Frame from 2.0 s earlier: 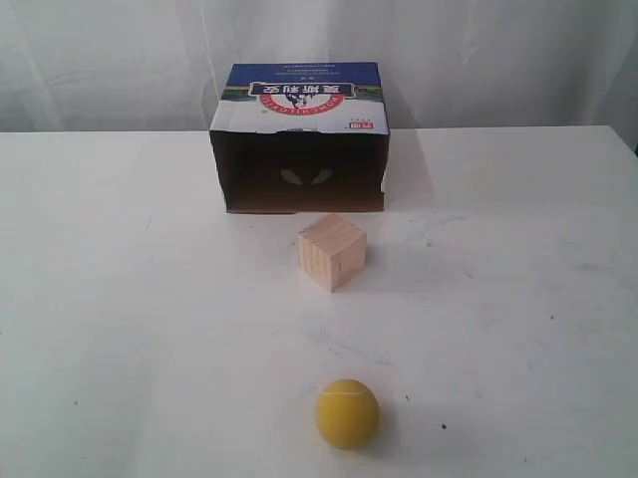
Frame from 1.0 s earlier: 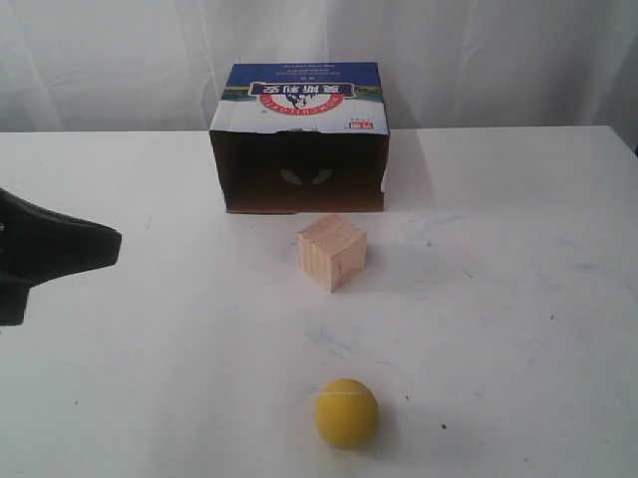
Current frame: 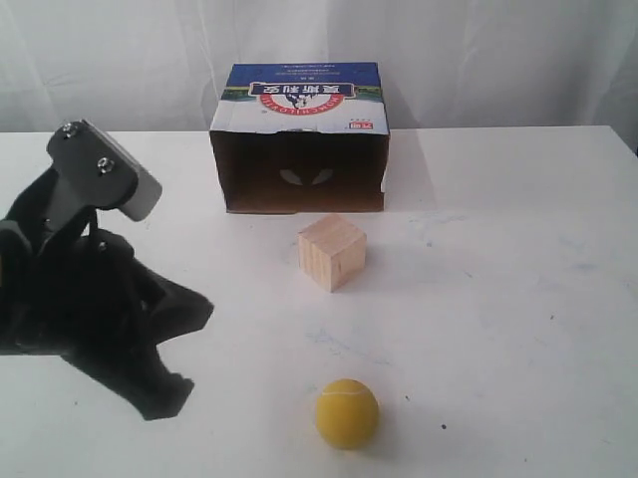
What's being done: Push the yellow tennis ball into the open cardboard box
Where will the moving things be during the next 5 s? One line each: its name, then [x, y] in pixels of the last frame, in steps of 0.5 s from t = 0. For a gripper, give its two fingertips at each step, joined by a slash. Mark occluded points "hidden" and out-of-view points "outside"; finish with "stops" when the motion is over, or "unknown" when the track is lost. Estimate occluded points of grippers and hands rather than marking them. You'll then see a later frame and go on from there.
yellow tennis ball: [347, 413] [347, 413] [347, 413] [347, 413] [343, 418] [246, 418] [225, 354] [213, 310] [214, 298] [214, 286] [204, 287]
robot's left gripper: [209, 306]/[213, 309] [314, 333]/[317, 336] [371, 368]/[375, 372] [389, 409]/[392, 414] [353, 442]/[356, 446] [213, 446]/[216, 449] [150, 320]/[153, 324] [210, 272]/[212, 275] [231, 263]/[233, 266] [226, 260]/[228, 263] [210, 250]/[212, 252]

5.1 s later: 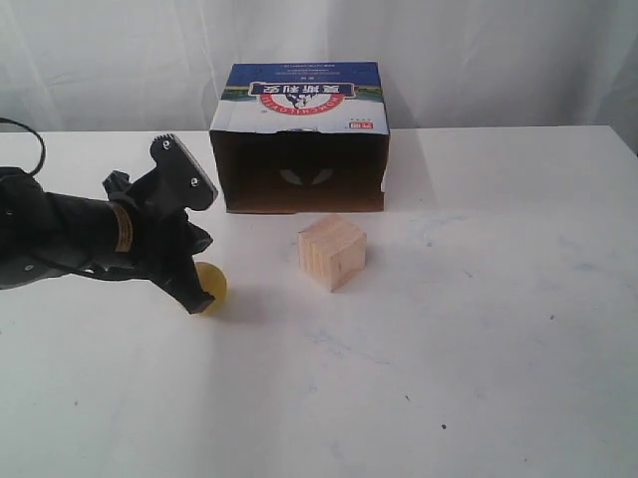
yellow tennis ball: [201, 288] [191, 283] [196, 275] [207, 264] [204, 255] [208, 242] [225, 233] [231, 221] [209, 210] [189, 200] [183, 211]
robot's left gripper: [209, 242]/[211, 245] [168, 240]/[171, 243] [210, 278]/[212, 281] [233, 250]/[235, 253] [200, 198]/[202, 201] [207, 245]/[208, 247] [230, 229]/[231, 231] [250, 197]/[252, 200] [225, 158]/[227, 161] [189, 177]/[190, 179] [193, 203]/[194, 206]

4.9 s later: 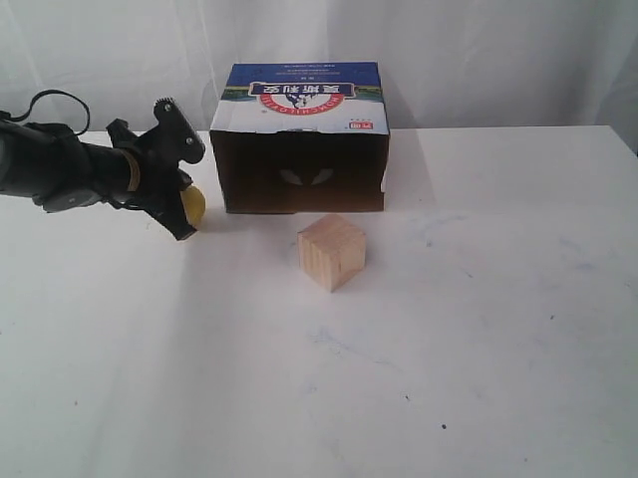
yellow tennis ball: [184, 205] [179, 232] [175, 257] [188, 271] [204, 269] [225, 241] [268, 194] hidden hidden [328, 127] [328, 127]
robot's left gripper: [191, 193]/[193, 196] [194, 235]/[196, 238] [149, 169]/[152, 172] [179, 255]/[181, 258] [215, 244]/[217, 246] [172, 192]/[174, 195] [237, 133]/[239, 136] [195, 212]/[198, 215] [105, 258]/[109, 261] [17, 294]/[21, 297] [7, 351]/[12, 353]

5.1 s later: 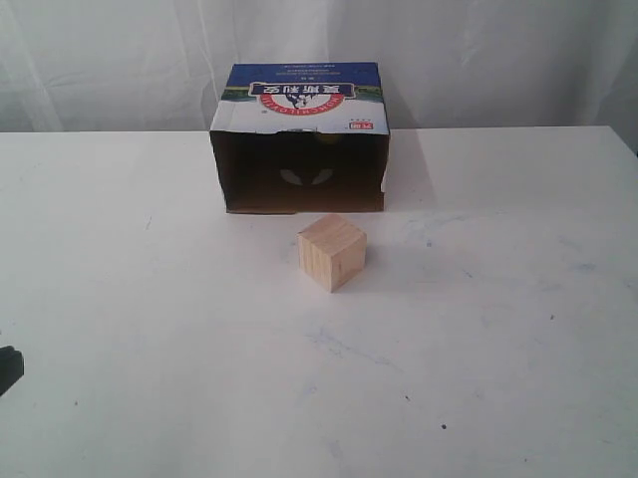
robot's left gripper: [8, 357]/[12, 359] outside outside outside outside outside outside outside outside outside outside

